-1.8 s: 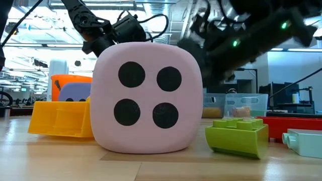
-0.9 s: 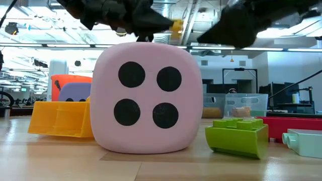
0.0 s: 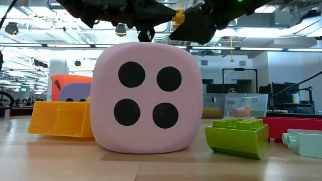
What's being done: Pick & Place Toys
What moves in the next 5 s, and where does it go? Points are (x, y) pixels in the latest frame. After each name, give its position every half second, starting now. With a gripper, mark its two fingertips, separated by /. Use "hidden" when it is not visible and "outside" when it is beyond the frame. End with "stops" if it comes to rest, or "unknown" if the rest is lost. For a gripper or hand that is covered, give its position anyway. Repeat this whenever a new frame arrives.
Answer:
small yellow brick: (178, 19) (178, 19) (178, 20) (178, 20) (185, 27) (208, 43) (250, 84) (279, 107) (297, 121) stops
robot's left gripper: (176, 16)/(176, 15) (175, 18)/(175, 17) (175, 19)/(175, 19) (175, 20)/(175, 19) (164, 29)/(164, 27) (129, 28)/(129, 27) (132, 39)/(132, 39) (140, 74)/(141, 74) (146, 90)/(147, 90) (159, 72)/(159, 72) (165, 62)/(166, 62)
robot's right gripper: (172, 37)/(186, 26) (165, 30)/(177, 22) (167, 29)/(175, 23) (169, 28)/(174, 25) (172, 33)/(179, 31) (195, 41)/(203, 41) (236, 56)/(242, 55) (227, 70)/(234, 67) (256, 63)/(269, 68) (278, 83)/(295, 87) (299, 117)/(321, 118)

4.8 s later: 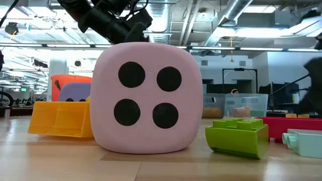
small yellow brick: (297, 121) (293, 120) (289, 119) (281, 110) (255, 60) (249, 52) (247, 98) (246, 111) stops
robot's left gripper: (163, 66)/(163, 65) (166, 61)/(166, 60) (166, 61)/(166, 61) (162, 66)/(163, 66) (159, 71)/(159, 71) (156, 74)/(157, 74) (147, 83)/(148, 83) (147, 83)/(147, 83) (147, 77)/(147, 77) (129, 18)/(126, 11) (117, 36)/(98, 21)
robot's right gripper: (296, 111)/(318, 112) (294, 127)/(317, 127) (281, 126)/(302, 125) (276, 114)/(286, 113) (239, 51)/(247, 51) (244, 56)/(252, 53) (234, 72)/(249, 64) (231, 87)/(235, 85) (202, 37)/(210, 43) (205, 57)/(213, 68) (167, 61)/(178, 75)

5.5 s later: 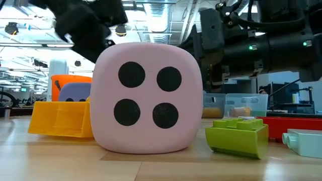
purple foam die: (80, 103) (80, 103) (78, 103) (75, 103) (75, 103) (75, 103) (75, 103) (70, 103) (60, 103) stops
large hollow yellow block: (64, 119) (64, 119) (63, 122) (60, 124) stops
sloped yellow block: hidden hidden hidden (186, 120) (186, 120) (186, 120) (189, 119) (196, 117) (204, 114) stops
robot's left gripper: (128, 78)/(123, 75) (127, 98)/(125, 94) (126, 107)/(125, 105) (131, 97)/(131, 96) (139, 42)/(139, 42) (131, 65)/(127, 59) (131, 107)/(120, 106) (131, 112)/(125, 112) (124, 118)/(118, 119) (135, 116)/(131, 116) (137, 118)/(135, 121)
robot's right gripper: (155, 65)/(168, 79) (155, 71)/(168, 83) (155, 74)/(168, 86) (155, 71)/(168, 84) (161, 16)/(171, 40) (170, 26)/(181, 44) (171, 35)/(181, 51) (171, 36)/(182, 53) (172, 42)/(183, 58) stops

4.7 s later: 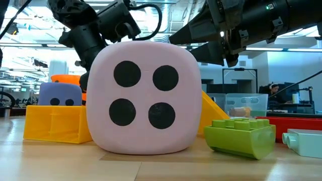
robot's left gripper: (134, 124)/(131, 127) (137, 118)/(136, 120) (144, 87)/(145, 84) (152, 51)/(158, 46) (180, 64)/(186, 59) (189, 69)/(200, 63) (184, 28)/(181, 9) (144, 13)/outside (116, 60)/(102, 52) (141, 63)/(145, 54) (165, 89)/(175, 79)
robot's right gripper: (172, 42)/(183, 58) (172, 42)/(183, 58) (172, 11)/(183, 33) outside outside outside outside outside outside outside outside

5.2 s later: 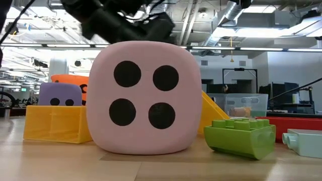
robot's left gripper: (181, 86)/(193, 78) (188, 112)/(203, 113) (177, 121)/(192, 124) (178, 120)/(191, 122) (181, 120)/(191, 122) (190, 115)/(193, 116) (193, 116)/(196, 120) (195, 114)/(197, 119) (198, 114)/(197, 119) (203, 123)/(204, 127) (201, 125)/(201, 127)
robot's right gripper: outside outside outside outside outside outside outside outside outside/(200, 7) outside/(197, 10) outside/(197, 10)

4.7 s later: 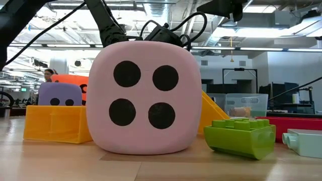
long blue brick: hidden hidden hidden (137, 26) (150, 15) (164, 4) (163, 2) (161, 0) (167, 1) (170, 1) (176, 2)
robot's left gripper: (202, 126)/(202, 129) (193, 119)/(193, 120) (142, 87)/(140, 86) (125, 29)/(124, 16) (135, 12)/outside (154, 12)/outside outside outside (164, 4)/outside outside outside
robot's right gripper: outside/(197, 10) outside/(198, 7) outside outside outside outside outside outside outside outside outside

